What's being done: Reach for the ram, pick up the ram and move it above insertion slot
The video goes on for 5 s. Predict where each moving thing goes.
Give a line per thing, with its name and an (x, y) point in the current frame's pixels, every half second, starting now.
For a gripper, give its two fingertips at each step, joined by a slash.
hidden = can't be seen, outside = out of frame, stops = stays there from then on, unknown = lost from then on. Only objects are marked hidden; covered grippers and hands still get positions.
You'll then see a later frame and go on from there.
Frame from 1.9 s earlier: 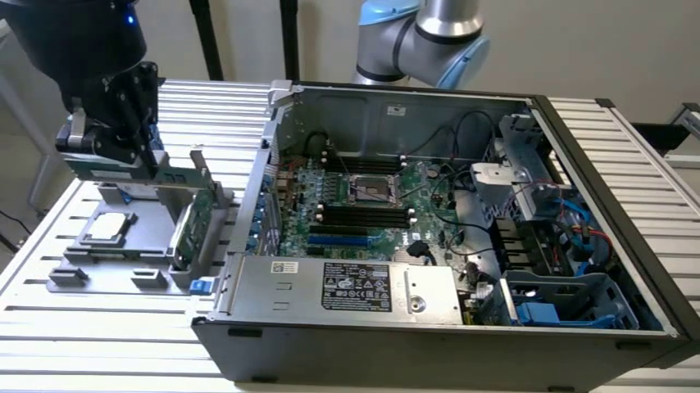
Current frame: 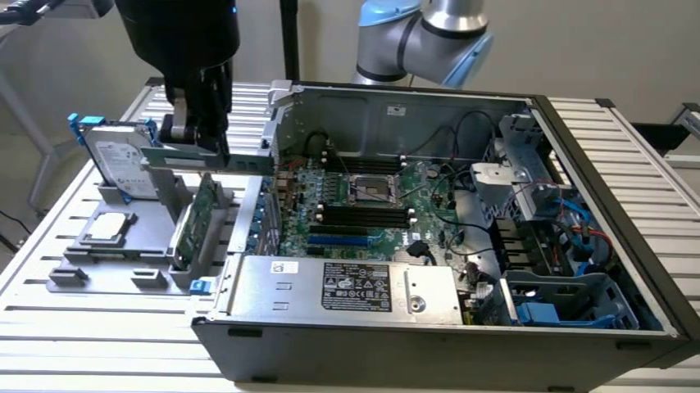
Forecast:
green RAM stick: (208, 162) (231, 161) (254, 159) (276, 158) (293, 154) (307, 148) (321, 143) (332, 138) (341, 134) (350, 130) (359, 129)
gripper: (248, 161)/(247, 164) (269, 161)/(269, 163) (292, 160)/(292, 163) (313, 159)/(313, 162) (331, 156)/(331, 159) (344, 151)/(344, 153) (354, 145)/(354, 147) (362, 139)/(362, 141) (370, 135)/(370, 137) (376, 130)/(377, 133) (384, 130)/(384, 132)

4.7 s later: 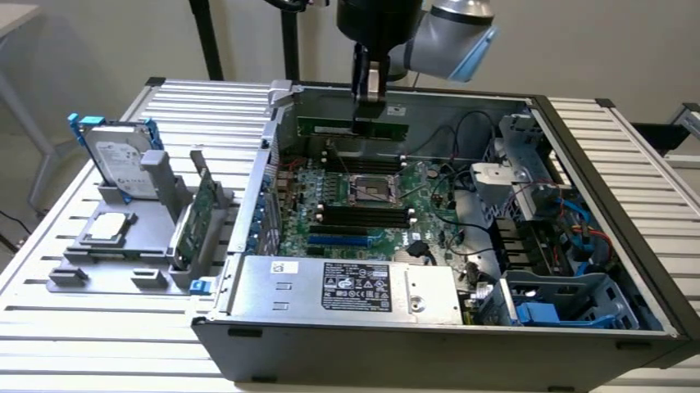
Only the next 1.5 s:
green RAM stick: (353, 129) (362, 129) (365, 130) (368, 131)

